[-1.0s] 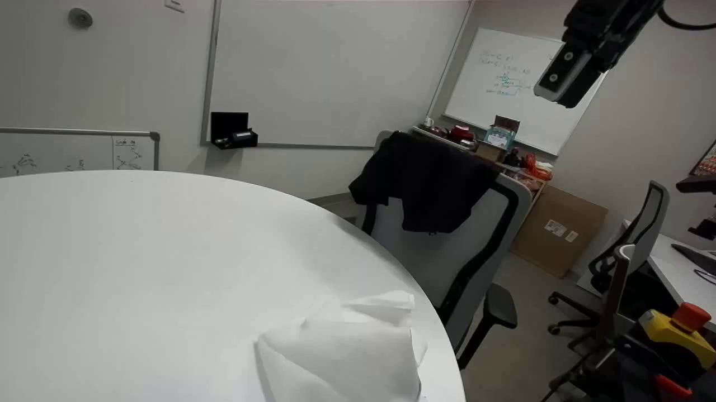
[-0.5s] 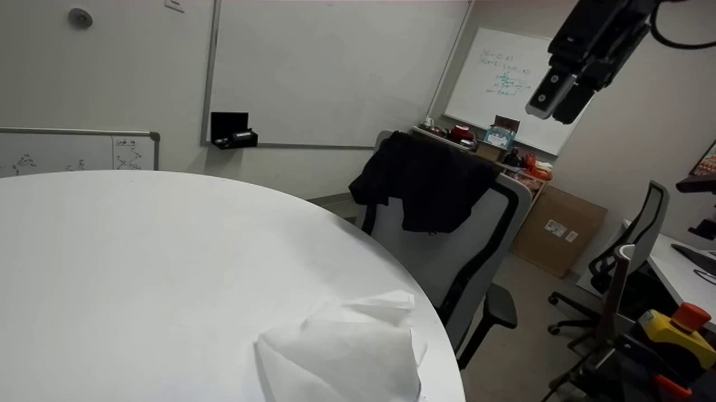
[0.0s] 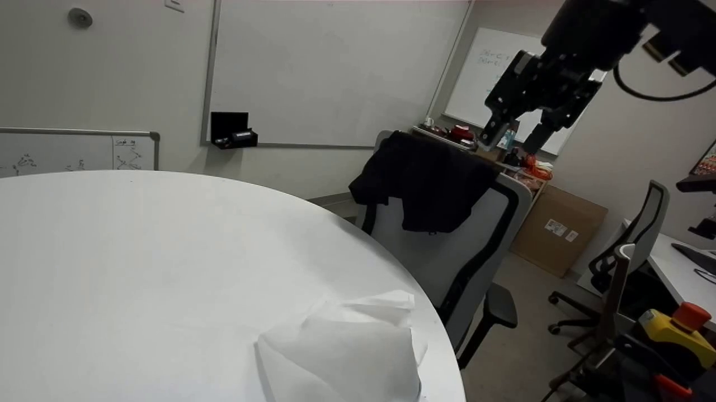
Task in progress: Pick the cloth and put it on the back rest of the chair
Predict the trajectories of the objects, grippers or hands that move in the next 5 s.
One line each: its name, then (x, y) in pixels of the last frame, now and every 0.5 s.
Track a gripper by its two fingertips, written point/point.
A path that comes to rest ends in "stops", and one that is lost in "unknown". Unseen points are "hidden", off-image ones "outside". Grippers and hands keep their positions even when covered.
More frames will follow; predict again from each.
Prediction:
gripper: (525, 150)/(485, 146) (513, 200)/(466, 199) (495, 234)/(448, 233) (461, 242)/(415, 243) (459, 241)/(413, 237) (458, 262)/(412, 257) (444, 289)/(400, 284) (419, 295)/(376, 291) (406, 304)/(365, 301) (391, 303)/(374, 301) (383, 290)/(381, 289)

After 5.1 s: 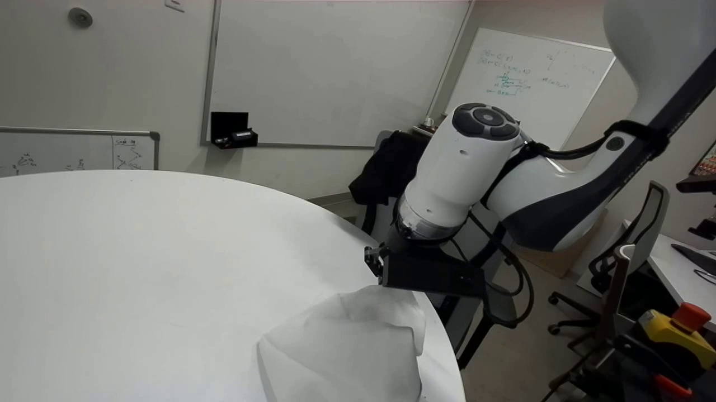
white cloth with blue stripes: (342, 356) (364, 340) (406, 313) (416, 246) (425, 179) (456, 165) (477, 150) (485, 156) (482, 162) (473, 183) (467, 190)
gripper: (383, 287)/(382, 287) (404, 251)/(403, 251) (433, 184)/(431, 183) (456, 102)/(455, 100) (483, 49)/(482, 47) (509, 37)/(508, 36) (534, 37)/(533, 35) (551, 61)/(550, 60) (559, 84)/(558, 84) (570, 110)/(554, 100) (572, 114)/(540, 96)

